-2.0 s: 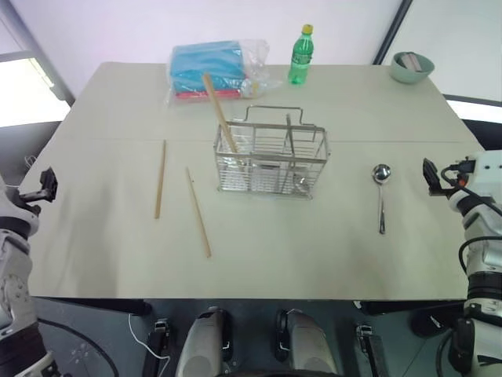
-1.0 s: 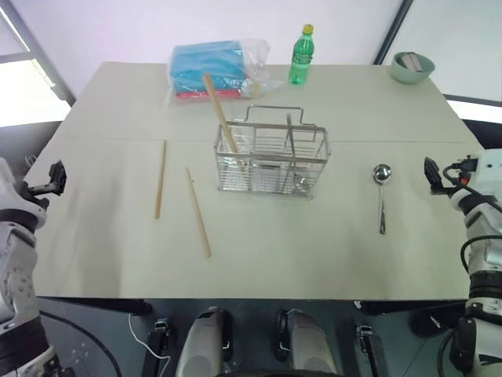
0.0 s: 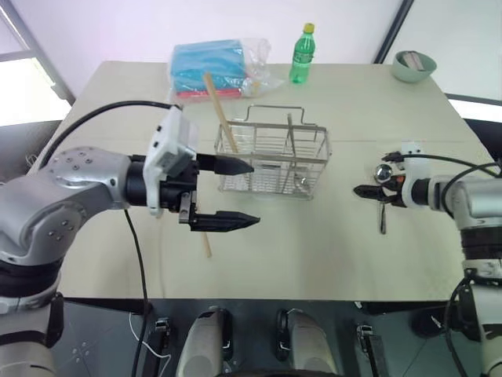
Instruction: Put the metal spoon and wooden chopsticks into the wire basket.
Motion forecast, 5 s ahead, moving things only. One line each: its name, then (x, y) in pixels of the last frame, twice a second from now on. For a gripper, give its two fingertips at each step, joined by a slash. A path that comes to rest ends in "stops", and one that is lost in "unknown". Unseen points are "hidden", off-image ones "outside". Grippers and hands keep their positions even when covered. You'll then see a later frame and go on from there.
metal spoon: (382, 196) (382, 196) (385, 194) (392, 188) (356, 45) (342, 22) (315, 99) (297, 136) (292, 147) (298, 148) (298, 148)
wooden chopstick: (161, 179) (161, 179) (161, 179) (161, 179) (155, 181) (155, 181) (155, 181) (155, 181) (156, 181) (161, 179) (149, 161)
left gripper: (254, 169)/(260, 220) (255, 159)/(262, 209) (257, 146)/(264, 199) (252, 141)/(260, 192) (236, 112)/(252, 156) (236, 101)/(253, 146) (236, 93)/(253, 140) (206, 63)/(233, 103) (119, 80)/(151, 89) (128, 141)/(139, 150) (134, 142)/(138, 154)
right gripper: (354, 188)/(357, 193) (359, 185)/(362, 188) (376, 181)/(378, 183) (384, 174)/(386, 177) (366, 27)/(366, 31) (355, 0)/(357, 2) (322, 81)/(324, 85) (341, 59)/(346, 70) (348, 61)/(345, 87) (321, 120)/(331, 158) (321, 120)/(328, 158)

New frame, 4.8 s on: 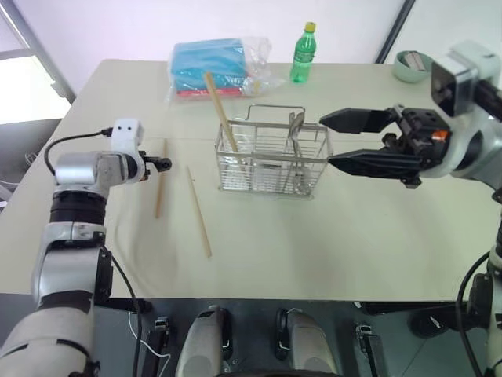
wooden chopstick: (161, 179) (131, 133) (101, 87) (116, 46) (190, 75) (249, 107) (250, 107) (250, 108) (254, 108) stops
wooden chopstick: (200, 211) (200, 211) (200, 211) (200, 211) (200, 211) (200, 211) (200, 211) (200, 211) (197, 212) (182, 204) (159, 109)
left gripper: (144, 161)/(149, 174) (119, 113)/(123, 123) (93, 65)/(96, 71) (100, 11)/(103, 11) (185, 38)/(189, 38) (209, 55)/(237, 52) (131, 57)/(169, 59) (155, 136)/(180, 141) (178, 173)/(190, 176) (169, 173)/(174, 175) (133, 84)/(138, 85)
right gripper: (318, 121)/(327, 160) (325, 118)/(330, 155) (331, 114)/(332, 149) (341, 106)/(338, 137) (350, 99)/(343, 128) (355, 92)/(347, 120) (352, 99)/(345, 127) (349, 104)/(344, 133) (347, 105)/(342, 134) (346, 106)/(340, 134) (349, 101)/(343, 130)

